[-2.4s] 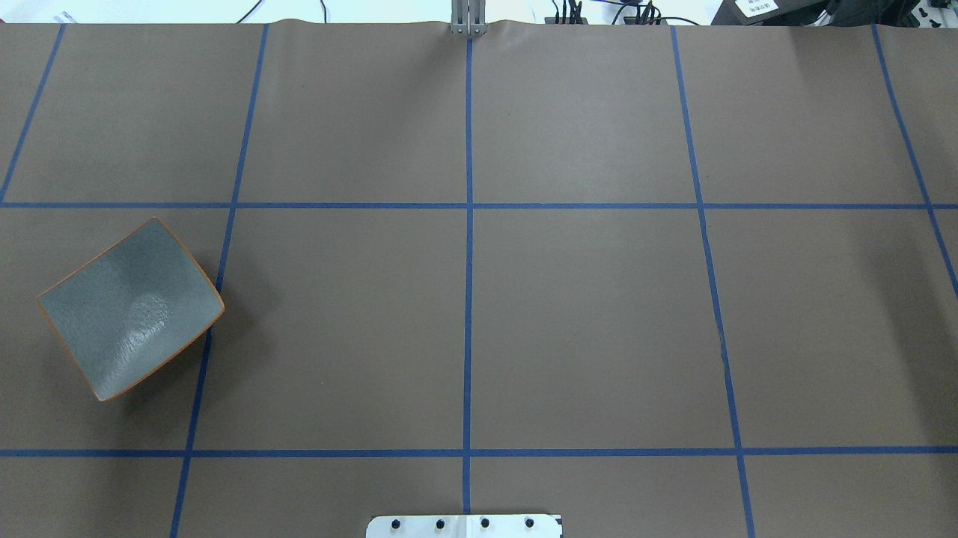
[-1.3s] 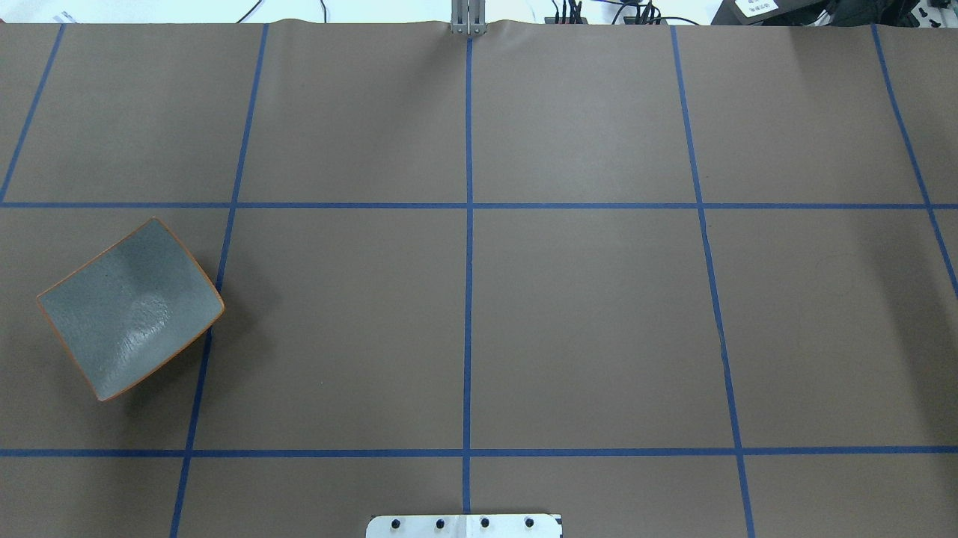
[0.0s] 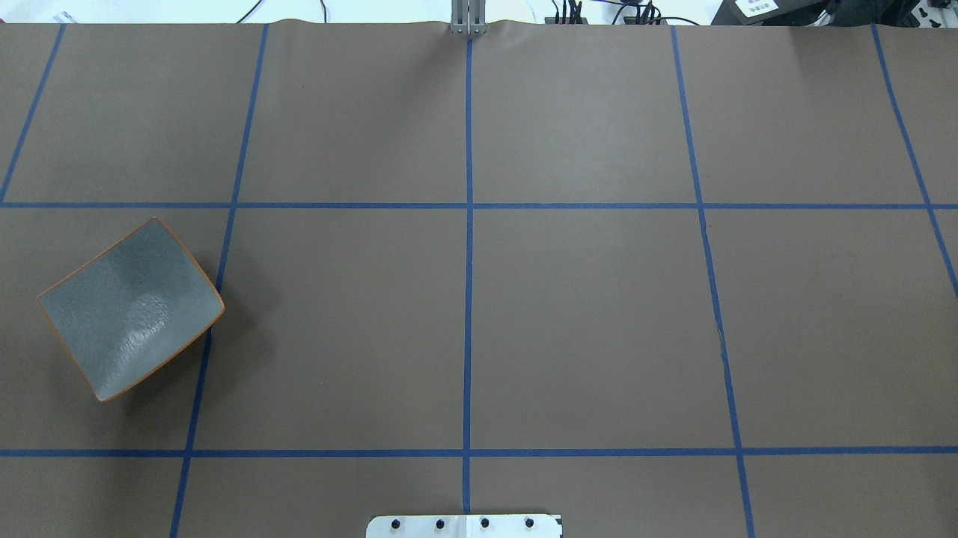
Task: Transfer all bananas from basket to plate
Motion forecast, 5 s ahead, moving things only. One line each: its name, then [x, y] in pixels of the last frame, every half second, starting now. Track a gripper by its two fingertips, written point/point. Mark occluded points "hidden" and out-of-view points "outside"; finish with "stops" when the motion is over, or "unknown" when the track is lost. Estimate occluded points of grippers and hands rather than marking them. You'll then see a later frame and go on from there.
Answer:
yellow banana: hidden hidden hidden hidden hidden hidden hidden hidden hidden [877, 69] [780, 74]
robot's left gripper: outside outside outside outside outside outside outside outside outside outside outside/[12, 115]
robot's right gripper: outside outside outside outside outside outside outside outside outside [919, 79]/[942, 94] [745, 75]/[770, 86]

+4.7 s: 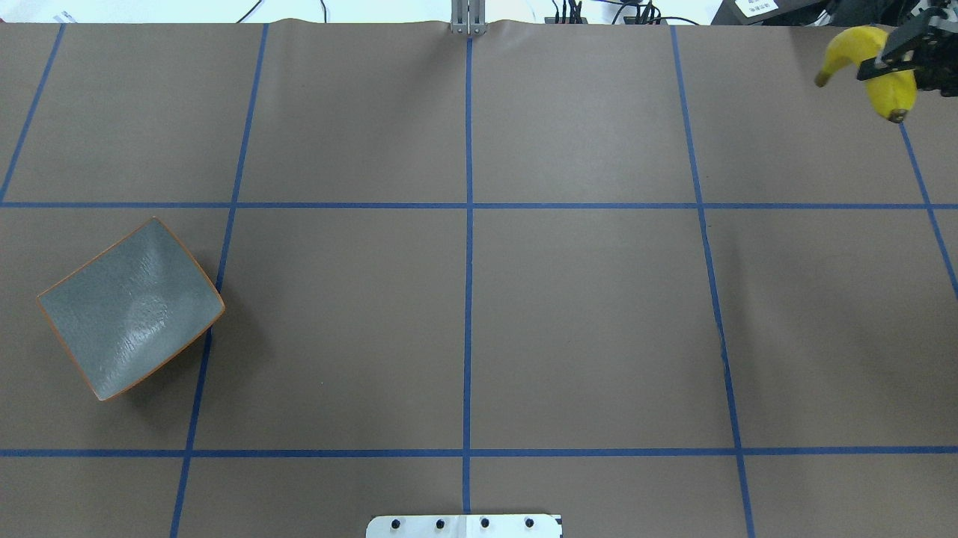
yellow banana: [877, 69] [720, 77] [620, 98] [529, 122] [456, 143] [427, 157] [413, 165] [414, 174] [415, 173] [408, 174] [364, 196]
robot's left gripper: outside [12, 76]/[45, 105] [113, 76]/[153, 74] [232, 112]/[277, 88] [318, 118]/[362, 65] [360, 135]/[399, 65] [383, 162]/[422, 95] [402, 161]/[429, 114] [411, 160]/[431, 126] [405, 159]/[423, 129] [358, 178]/[375, 153]
robot's right gripper: [852, 73]/[876, 86] [694, 82]/[720, 92] [600, 103]/[625, 110] [500, 130]/[528, 134] [435, 161]/[466, 162] [405, 174]/[437, 175] [390, 184]/[423, 185] [388, 187]/[421, 188] [373, 187]/[419, 189] [385, 172]/[455, 176] [514, 122]/[577, 131]

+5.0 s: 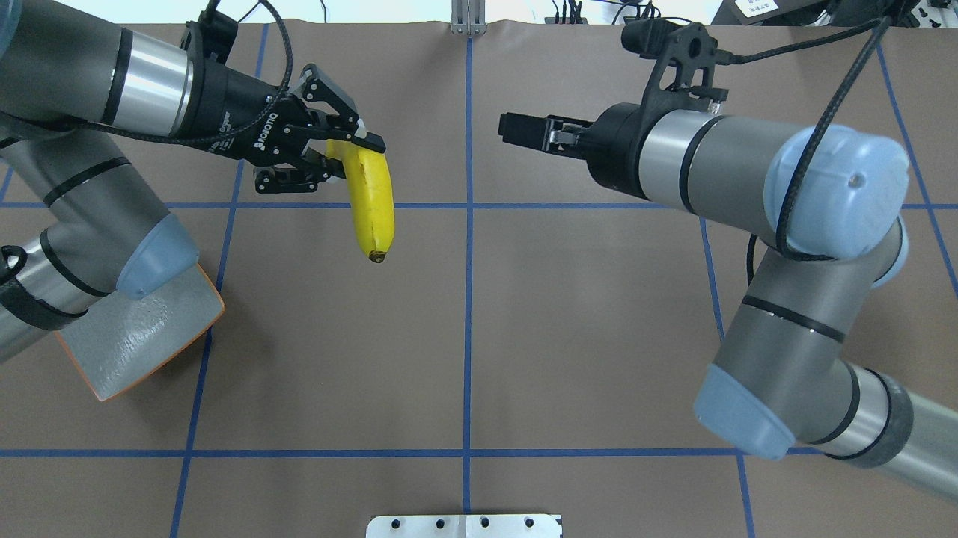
yellow banana: [368, 193] [273, 233] [208, 254] [167, 267] [126, 280] [122, 290] [128, 293] stops
robot's left gripper: [362, 176]/[379, 150] [274, 221]/[291, 201] [184, 241]/[201, 227] [142, 254]/[161, 247] [122, 269]/[142, 267] [103, 278]/[136, 280] [111, 266]/[151, 272] [121, 256]/[161, 263] stops
robot's right gripper: [507, 124]/[569, 133] [655, 99]/[717, 110] [794, 106]/[856, 104] [943, 129]/outside outside outside outside outside outside outside outside

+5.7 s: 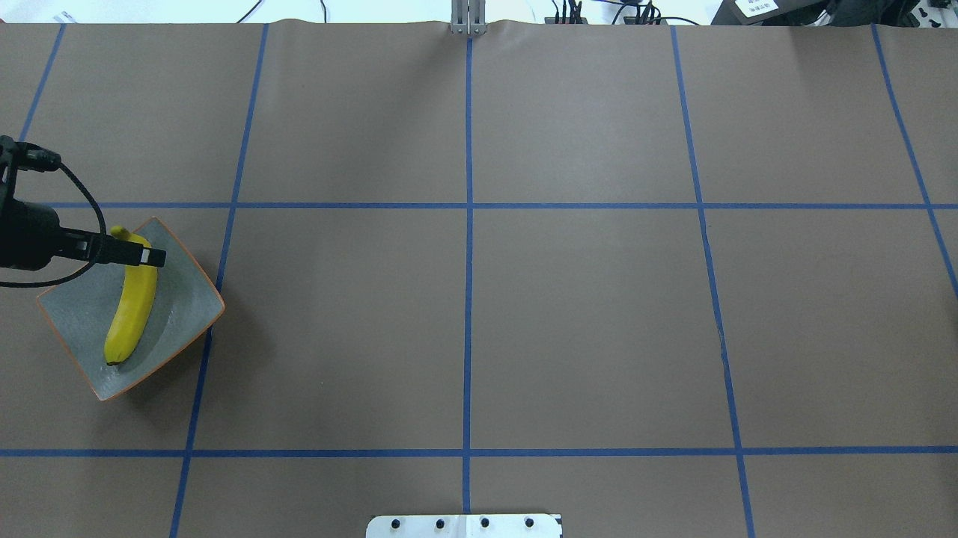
yellow banana: hidden hidden hidden [955, 114] [881, 106] [768, 101] [653, 122] [576, 154] [528, 176] [505, 193] [490, 205]
robot's left gripper: [124, 251]/[163, 259] [124, 252]/[164, 260] [137, 246]/[177, 252] [216, 200]/[255, 197] [365, 214]/[407, 214] [444, 216]/[492, 209] [470, 209]/[519, 198] [480, 219]/[528, 207] [480, 221]/[528, 210] [487, 221]/[529, 211] [502, 225]/[521, 221]
robot's right gripper: outside outside outside outside [907, 78]/[930, 90] [757, 48]/[779, 67] [650, 72]/[672, 92] [568, 103]/[591, 123] [527, 126]/[551, 146] [506, 138]/[531, 158] [497, 130]/[531, 157]

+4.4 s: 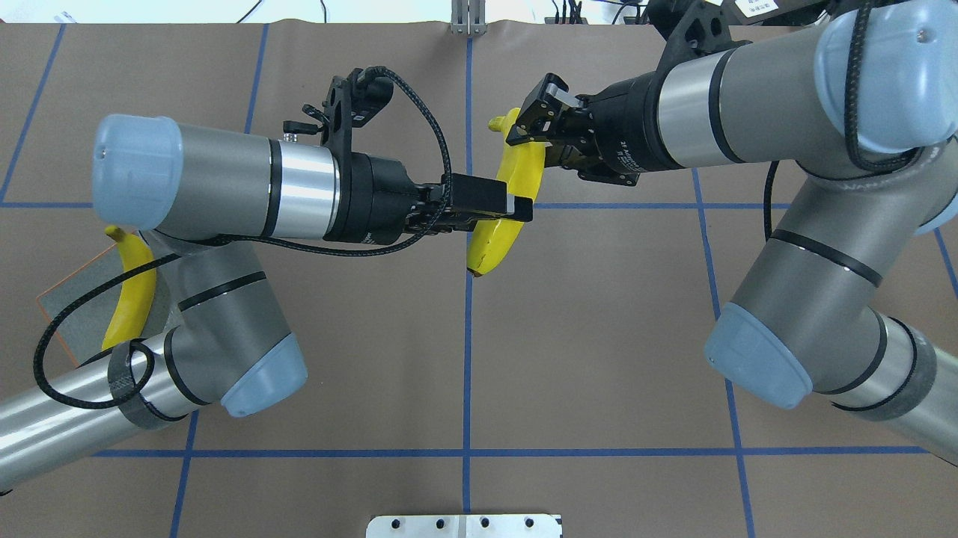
yellow banana: [507, 191] [492, 203] [476, 214] [368, 238] [264, 256] [187, 263] [151, 276] [154, 299] stops
robot's left gripper: [485, 221]/[528, 210] [502, 225]/[522, 220] [478, 237]/[496, 233] [374, 266]/[390, 265] [264, 278]/[278, 282] [174, 281]/[189, 289] [134, 294]/[149, 306] [121, 292]/[153, 322] [140, 285]/[168, 319] [153, 276]/[181, 310] [159, 272]/[187, 306]
robot's right gripper: [510, 139]/[535, 158] [500, 135]/[527, 155] [513, 95]/[571, 142] [615, 82]/[674, 120] [728, 97]/[794, 115] [823, 97]/[893, 103] [884, 94]/[955, 92] [951, 101]/outside outside outside outside

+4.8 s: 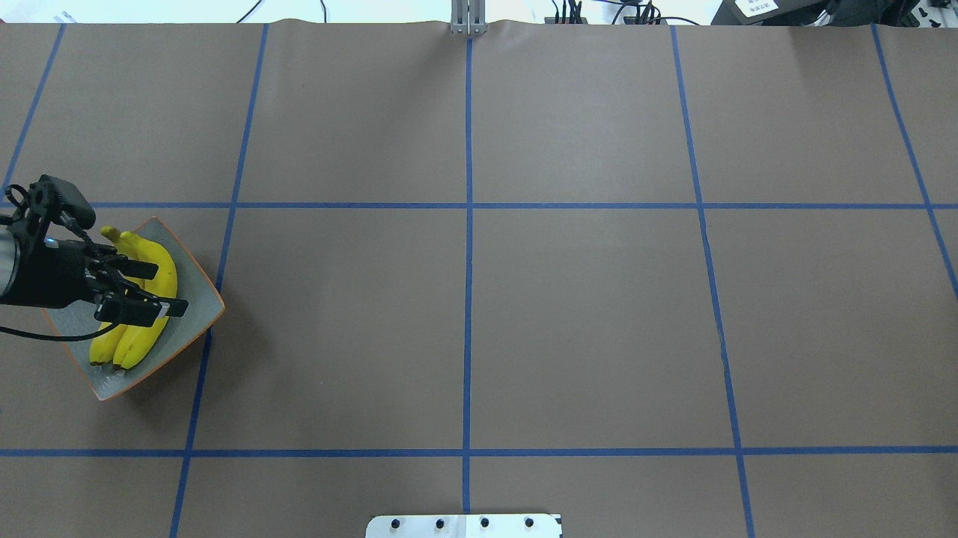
robot's left gripper: [158, 273]/[185, 307] [162, 269]/[189, 304] [161, 268]/[189, 302] [160, 268]/[187, 302] [160, 267]/[187, 302] [161, 267]/[188, 302] [161, 267]/[188, 302] [161, 268]/[189, 302] [170, 264]/[197, 298] [239, 229]/[270, 251] [330, 198]/[367, 199]
robot's right gripper: outside outside outside outside outside outside outside outside outside outside [923, 101]/[947, 103]

